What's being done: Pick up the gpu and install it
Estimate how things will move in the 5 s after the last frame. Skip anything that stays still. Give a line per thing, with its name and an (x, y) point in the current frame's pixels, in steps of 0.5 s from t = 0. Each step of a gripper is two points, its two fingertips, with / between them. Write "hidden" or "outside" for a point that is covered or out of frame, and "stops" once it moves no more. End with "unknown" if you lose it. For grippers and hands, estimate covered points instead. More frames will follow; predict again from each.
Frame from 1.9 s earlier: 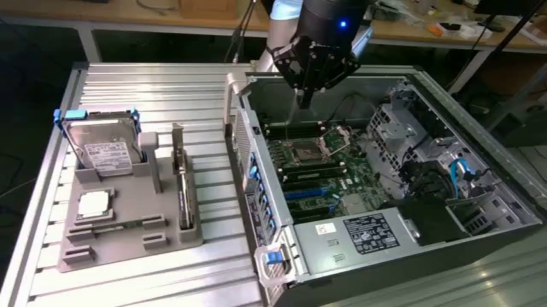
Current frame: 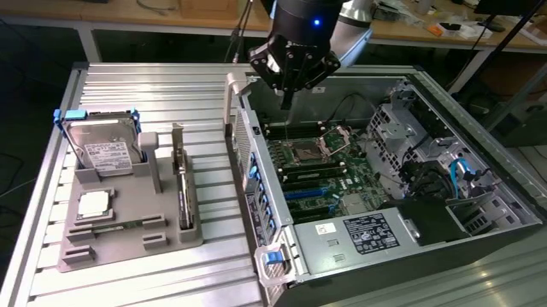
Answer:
gripper: (284, 103)/(284, 103) (274, 104)/(274, 104) (262, 104)/(262, 104) (251, 105)/(251, 105) (240, 106)/(240, 106) (230, 106)/(230, 106) (217, 107)/(217, 107) (204, 108)/(204, 108) (192, 108)/(192, 108) (179, 109)/(179, 109) (169, 110)/(168, 110)

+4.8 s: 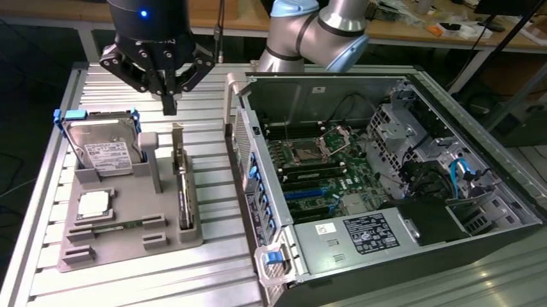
gripper: (172, 110)/(172, 110) (168, 110)/(168, 110) (168, 110)/(168, 110) (168, 110)/(168, 110) (172, 110)/(164, 110) (178, 109)/(156, 110) (178, 109)/(154, 111) (178, 109)/(153, 111) (178, 112)/(154, 115) (179, 120)/(156, 123) (180, 127)/(156, 130)

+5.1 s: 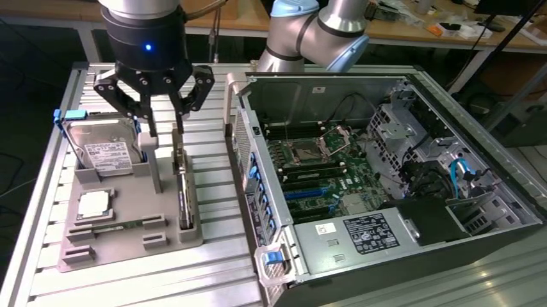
gripper: (180, 129)/(156, 132) (181, 136)/(157, 139) (185, 141)/(162, 144) (187, 148)/(164, 151) (189, 155)/(166, 158) (195, 160)/(172, 163) (196, 165)/(174, 168) (196, 168)/(174, 171) (197, 171)/(175, 175) (197, 175)/(176, 178) (196, 178)/(175, 182)

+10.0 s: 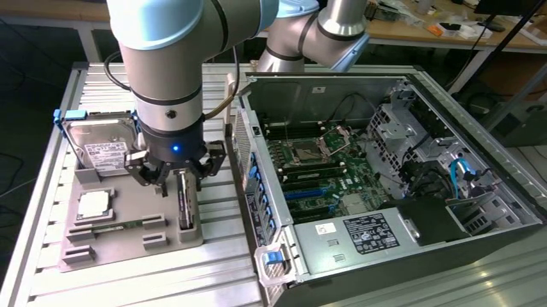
graphics card: (182, 183) (183, 183) (183, 183) (183, 183) (183, 182) (182, 180) (182, 178) (181, 175) (181, 170) (180, 163) (178, 154)
gripper: (200, 184)/(168, 190) (195, 186)/(173, 190) (189, 187)/(179, 189) (189, 187)/(179, 189) (189, 185)/(179, 187) (189, 182)/(178, 184) (188, 180)/(178, 182) (188, 176)/(177, 177) (187, 167)/(176, 169) (186, 159)/(174, 161) (185, 150)/(172, 152)

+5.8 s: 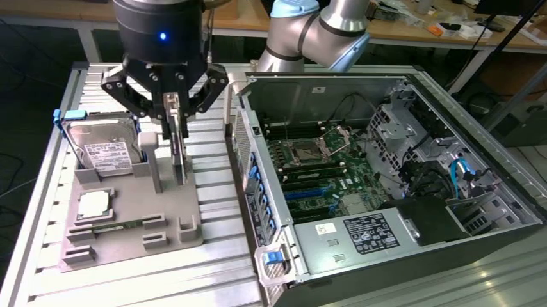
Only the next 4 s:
graphics card: (176, 140) (175, 126) (173, 112) (173, 101) (172, 89) (177, 83) (192, 83) (206, 83) (215, 83)
gripper: (183, 133)/(170, 134) (182, 121)/(168, 122) (180, 108)/(165, 109) (179, 94)/(163, 95) (177, 74)/(160, 74) (182, 72)/(165, 72) (196, 72)/(180, 73) (212, 72)/(195, 72) (223, 72)/(207, 72)

